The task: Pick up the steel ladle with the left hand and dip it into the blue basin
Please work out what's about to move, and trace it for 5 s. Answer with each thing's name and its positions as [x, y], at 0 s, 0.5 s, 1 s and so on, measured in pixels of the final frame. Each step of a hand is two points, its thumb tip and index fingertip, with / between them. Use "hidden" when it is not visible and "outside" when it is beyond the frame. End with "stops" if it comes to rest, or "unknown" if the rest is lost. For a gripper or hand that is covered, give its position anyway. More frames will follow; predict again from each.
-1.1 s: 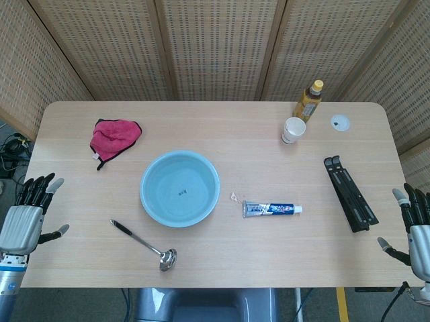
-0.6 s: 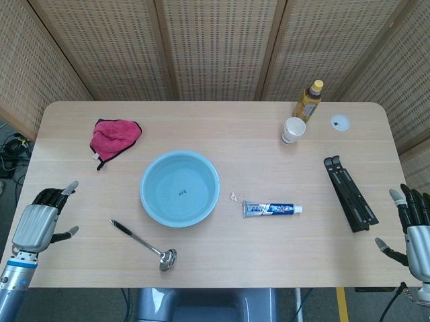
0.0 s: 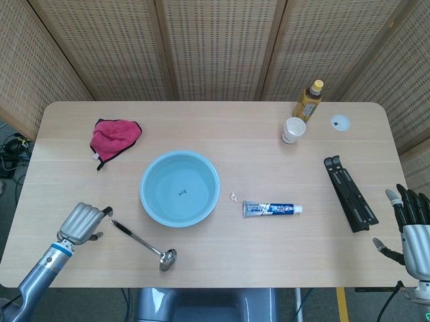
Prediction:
steel ladle with black handle: [146, 244] [146, 244] [146, 244] [146, 244] [144, 244] [142, 244] [140, 242] [144, 233] [154, 204] [162, 187] [169, 184]
left robot hand: [101, 233]/[111, 213] [119, 235]/[130, 222] [124, 236]/[133, 226] [128, 237]/[136, 228] [129, 235]/[135, 228] [128, 233]/[133, 227] [125, 229]/[129, 224] [128, 220]/[132, 215] [137, 193]/[140, 188] [143, 179]/[146, 174] [150, 176]/[154, 172]
right robot hand: [374, 239]/[386, 191] [375, 238]/[388, 189] [374, 239]/[387, 190] [374, 238]/[387, 190] [374, 238]/[388, 190] [374, 238]/[388, 190] [374, 238]/[388, 190] [374, 238]/[388, 190] [374, 237]/[389, 188] [377, 235]/[394, 185] [380, 232]/[398, 182]

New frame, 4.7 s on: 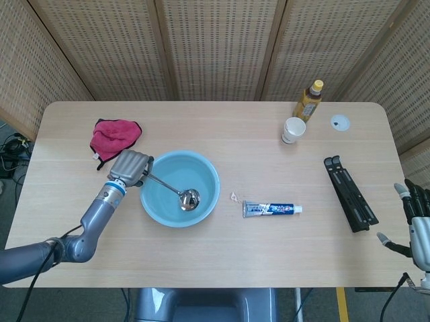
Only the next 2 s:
steel ladle with black handle: [165, 184] [171, 184] [173, 183] [174, 180] [171, 175]
left robot hand: [144, 176]/[148, 172] [153, 176]/[157, 172] [156, 176]/[160, 172] [156, 172]/[160, 168] [153, 167]/[157, 162]
right robot hand: [378, 233]/[395, 184] [382, 231]/[400, 181] [385, 229]/[405, 179] stops

